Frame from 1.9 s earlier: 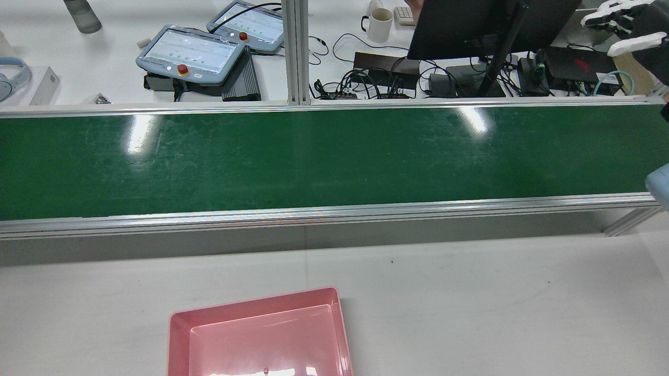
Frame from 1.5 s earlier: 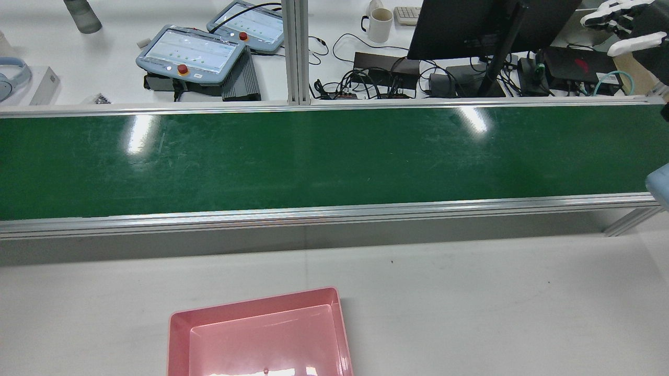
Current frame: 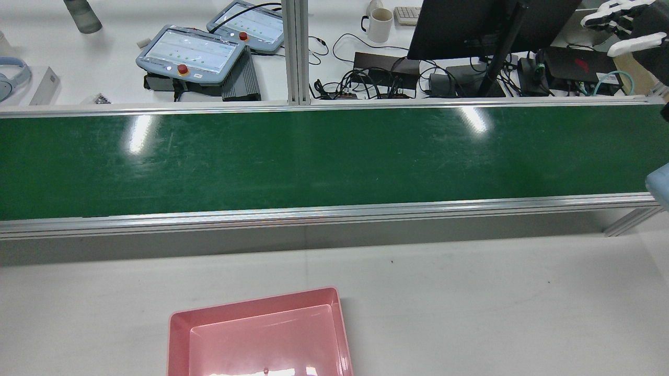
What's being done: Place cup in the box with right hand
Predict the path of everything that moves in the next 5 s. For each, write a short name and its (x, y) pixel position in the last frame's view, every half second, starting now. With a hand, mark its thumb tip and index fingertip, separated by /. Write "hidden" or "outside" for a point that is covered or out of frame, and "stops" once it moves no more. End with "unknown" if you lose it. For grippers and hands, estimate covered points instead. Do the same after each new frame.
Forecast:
human hand on the left: outside outside (361, 5)/(351, 15) (379, 5)/(369, 14) stops

